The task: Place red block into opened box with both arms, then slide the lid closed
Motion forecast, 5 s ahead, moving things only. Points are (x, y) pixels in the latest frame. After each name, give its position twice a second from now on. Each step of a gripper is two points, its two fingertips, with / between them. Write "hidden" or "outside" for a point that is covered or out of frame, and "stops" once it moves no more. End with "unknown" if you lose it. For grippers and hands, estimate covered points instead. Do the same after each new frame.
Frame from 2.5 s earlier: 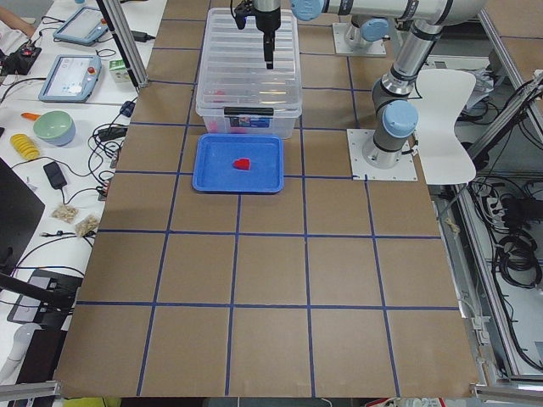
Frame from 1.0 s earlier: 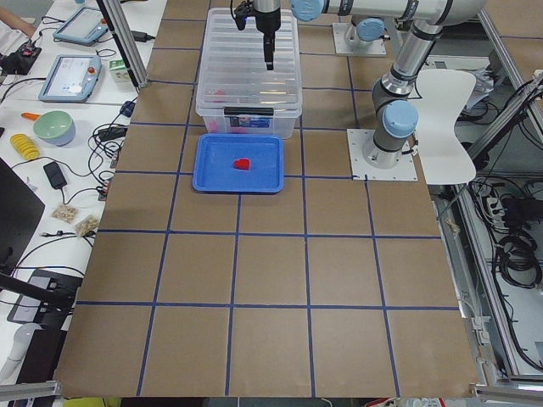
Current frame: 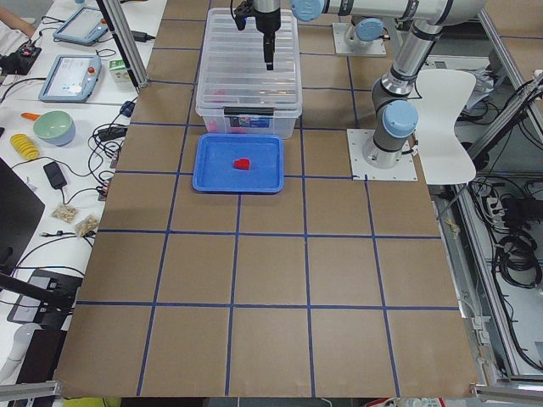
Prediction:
red block: (242, 164) (242, 164) (242, 164) (242, 164) (242, 164) (242, 164) (242, 164) (242, 164) (241, 164) (240, 156) (236, 126)
clear ribbed plastic lid: (250, 57) (251, 53) (251, 49) (251, 41) (251, 32) (251, 26) stops
robot's left gripper: (271, 71)/(272, 55) (269, 76)/(269, 59) (259, 92)/(262, 74) (248, 124)/(254, 105) (244, 147)/(252, 128) (242, 159)/(249, 139) (241, 168)/(246, 149) (241, 175)/(244, 155) (242, 173)/(244, 161) (239, 166)/(240, 159) (232, 141)/(234, 133)
robot's right gripper: (251, 16)/(252, 6) (249, 16)/(250, 5) (248, 10)/outside (249, 5)/outside outside outside outside outside outside outside outside

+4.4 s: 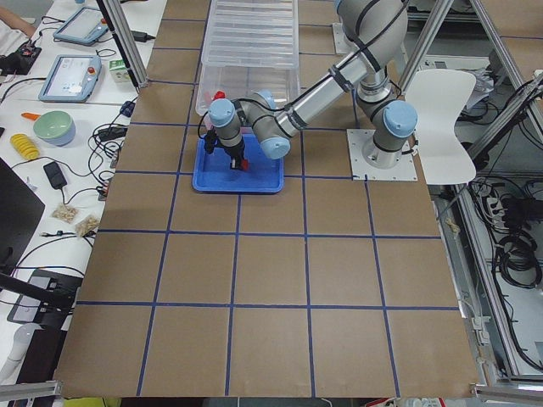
red block: (241, 164) (237, 134) (234, 107) (240, 99) (247, 91) (251, 90) (249, 99) (248, 106) hidden hidden hidden
robot's left gripper: (241, 169)/(242, 162) (233, 150)/(234, 142) (233, 113)/(235, 105) (243, 78)/(244, 71) (252, 85)/(252, 78) (253, 98)/(253, 91) (251, 106)/(252, 100) (250, 113)/(250, 107) (251, 116)/(251, 110) (250, 118)/(251, 109) (245, 114)/(246, 101)

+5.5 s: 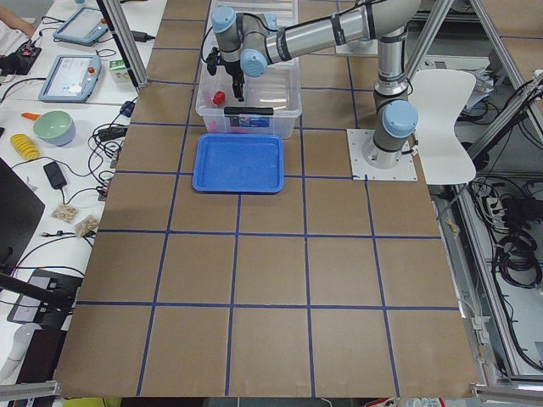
clear ribbed plastic lid: (252, 22) (252, 22) (252, 22) (252, 22) (252, 22) (252, 30) (251, 41) (250, 51) (250, 54) stops
robot's left gripper: (242, 99)/(243, 83) (250, 74)/(250, 58) (264, 63)/(264, 46) (271, 69)/(271, 52) stops
robot's right gripper: outside outside outside outside outside outside (257, 1)/outside (254, 10)/outside (254, 12)/(253, 2) (251, 8)/outside outside

